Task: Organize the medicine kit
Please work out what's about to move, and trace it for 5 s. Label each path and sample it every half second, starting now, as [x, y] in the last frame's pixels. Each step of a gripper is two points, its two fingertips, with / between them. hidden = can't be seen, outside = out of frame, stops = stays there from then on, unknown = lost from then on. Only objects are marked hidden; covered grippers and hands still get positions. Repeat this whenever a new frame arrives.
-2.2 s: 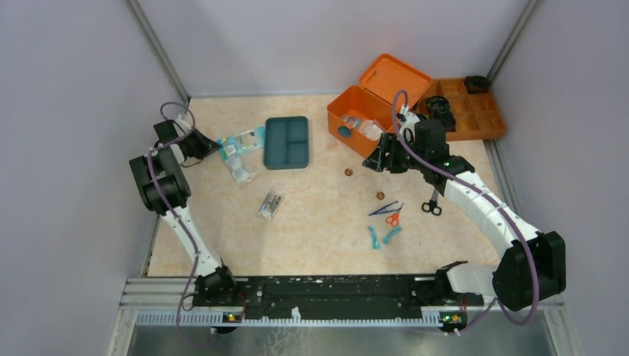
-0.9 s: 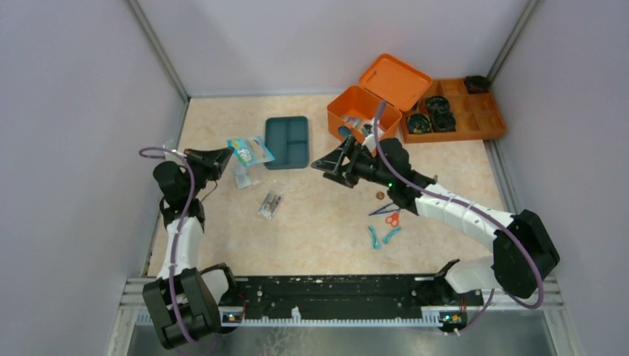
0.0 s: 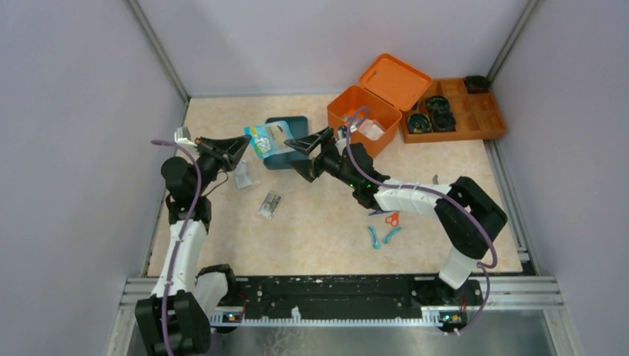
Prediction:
light blue printed packet: [270, 139] [275, 135] [280, 130] [296, 122] [335, 101] [369, 86] [365, 113] [363, 120] stops
left gripper: [251, 136]/[251, 139] [252, 137]/[252, 140] [254, 138]/[254, 141] [257, 138]/[254, 146] [259, 141]/[251, 158] [262, 152]/[248, 168] [263, 159]/[247, 175] [262, 162]/[245, 176] [256, 159]/[241, 171] [251, 157]/[237, 166] [250, 162]/[232, 173]
right gripper: [285, 143]/[291, 162] [288, 137]/[293, 151] [292, 132]/[295, 140] [307, 122]/[309, 126] [344, 99]/[346, 103] [375, 83]/[377, 88] [368, 105]/[374, 112] [366, 101]/[379, 116] [372, 126]/[385, 138] [377, 151]/[391, 160] [375, 163]/[391, 171]

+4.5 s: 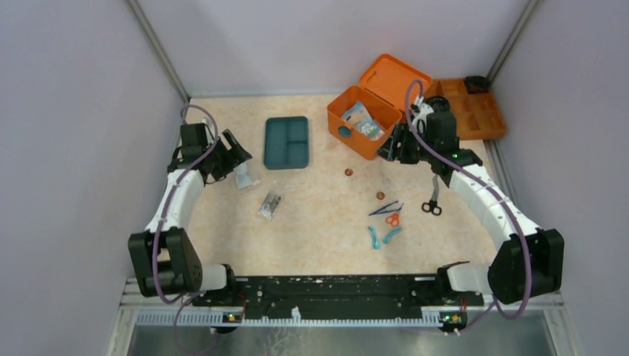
clear pouch of white pads: [245, 176] [245, 176] [245, 176] [244, 177] [241, 175] [269, 163] [290, 163] [306, 168] [326, 157] [376, 114] [370, 115]
left gripper: [251, 156]/[237, 165] [250, 163]/[232, 174] [251, 167]/[233, 177] [249, 173]/[239, 177] [244, 171]/[239, 172] [268, 166]/[267, 169] [290, 169]/[289, 172] [307, 173]/[306, 176] [308, 173]/[294, 185] [298, 171]/[285, 187] [293, 173]/[282, 187]
right gripper: [377, 152]/[391, 161] [375, 163]/[391, 172] [374, 166]/[391, 175] [374, 166]/[391, 175] [373, 165]/[390, 174] [341, 172]/[361, 179] [322, 172]/[340, 179] [311, 170]/[324, 176] [326, 156]/[331, 160] [381, 115]/[384, 119] [384, 120]/[391, 127]

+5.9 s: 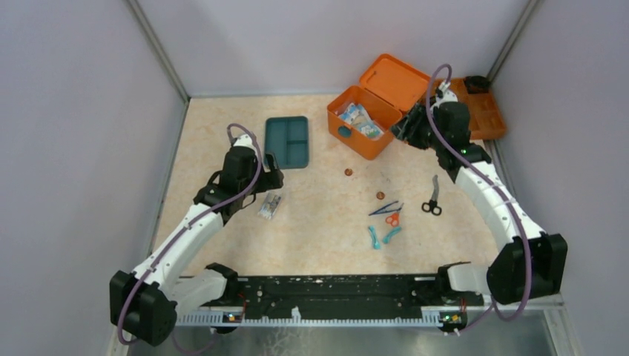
clear bag with dark contents: [270, 204] [270, 204] [270, 204] [270, 204] [270, 204] [270, 204] [270, 204] [270, 204] [269, 204] [275, 200] [301, 199]
left gripper: [283, 176]/[277, 188] [284, 175]/[272, 184] [286, 176]/[269, 182] [286, 176]/[269, 181] [287, 177]/[269, 180] [291, 166]/[273, 168] [295, 153]/[275, 155] [289, 174]/[268, 176] [281, 193]/[267, 193] [282, 189]/[277, 190] [306, 185]/[303, 188]
right gripper: [390, 129]/[403, 142] [397, 158]/[409, 169] [403, 177]/[414, 185] [401, 169]/[414, 177] [399, 161]/[415, 168] [394, 162]/[412, 168] [387, 174]/[407, 180] [385, 179]/[404, 185] [383, 180]/[402, 186] [373, 183]/[392, 189] [348, 182]/[363, 190]

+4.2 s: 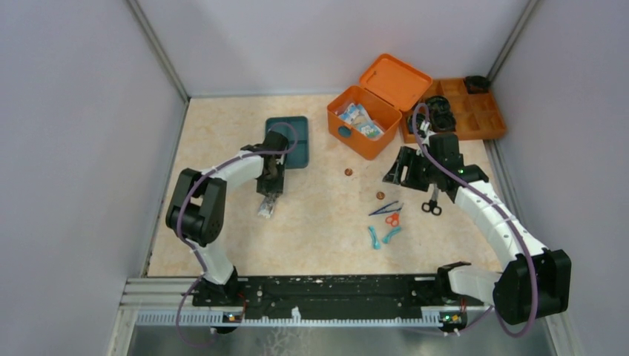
clear bag with dark contents: [268, 204] [281, 198] [317, 200] [326, 204] [339, 180] [361, 136] [375, 125] stops
teal divided tray: [287, 143] [287, 143] [287, 143] [287, 143] [287, 143] [287, 143] [287, 143] [287, 143] [287, 143] [284, 143] [277, 164]
left gripper: [276, 195]/[270, 195] [286, 185]/[282, 186] [323, 186]/[321, 189] [333, 189]/[330, 192] [328, 186]/[322, 191] [314, 182]/[304, 192] [307, 191]/[299, 200] [301, 174]/[289, 179] [293, 150]/[277, 151] [281, 153]/[275, 153] [275, 176]/[270, 176]
right gripper: [382, 180]/[402, 186] [366, 185]/[384, 192] [333, 179]/[346, 188] [331, 182]/[339, 188] [346, 160]/[349, 164] [369, 117]/[374, 123] [380, 103]/[390, 112] [378, 127]/[390, 136] [373, 160]/[388, 168] [379, 181]/[396, 190] [392, 182]/[404, 192]

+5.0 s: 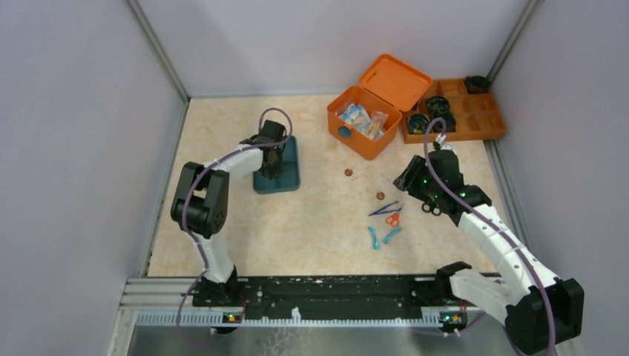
teal divided tray: [276, 165] [287, 193] stops
dark blue tweezers: [385, 208] [385, 208] [385, 208] [385, 208] [383, 207] [378, 198] [371, 180] [333, 189] [297, 197] [278, 202] [278, 204]
left gripper: [274, 177]/[269, 177] [279, 207]/[274, 207] [290, 191]/[273, 198] [277, 179]/[258, 186] [269, 183]/[251, 188] [271, 186]/[252, 190] [270, 184]/[251, 188] [258, 185]/[240, 193] [247, 186]/[228, 199] [244, 187]/[225, 200] [254, 186]/[235, 197]
right gripper: [393, 182]/[405, 192] [401, 188]/[413, 196] [391, 190]/[404, 200] [378, 198]/[392, 211] [371, 203]/[385, 215] [374, 204]/[378, 208] [367, 190]/[371, 193] [333, 195]/[337, 199] [300, 201]/[304, 205] [298, 196]/[306, 202] [343, 177]/[359, 183]

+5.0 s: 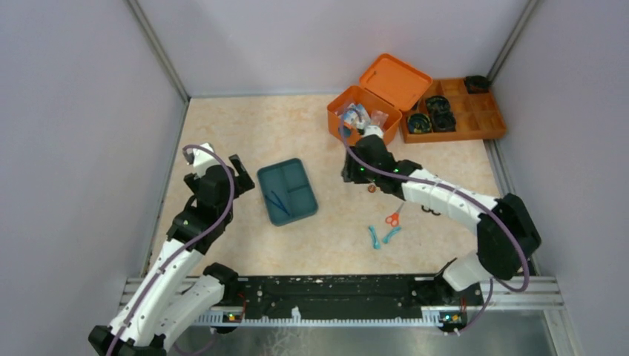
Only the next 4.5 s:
small round copper tin: [371, 189] hidden hidden [371, 189] [351, 184] [312, 174] [296, 172] [290, 176] hidden [288, 177]
right gripper: [343, 177]/[359, 183] [359, 190]/[378, 189] [361, 193]/[380, 191] [365, 191]/[379, 190] [348, 184]/[356, 184] [310, 174]/[317, 176] [293, 172]/[301, 173] [287, 176]/[295, 177] [286, 175]/[299, 176] [312, 153]/[328, 151]

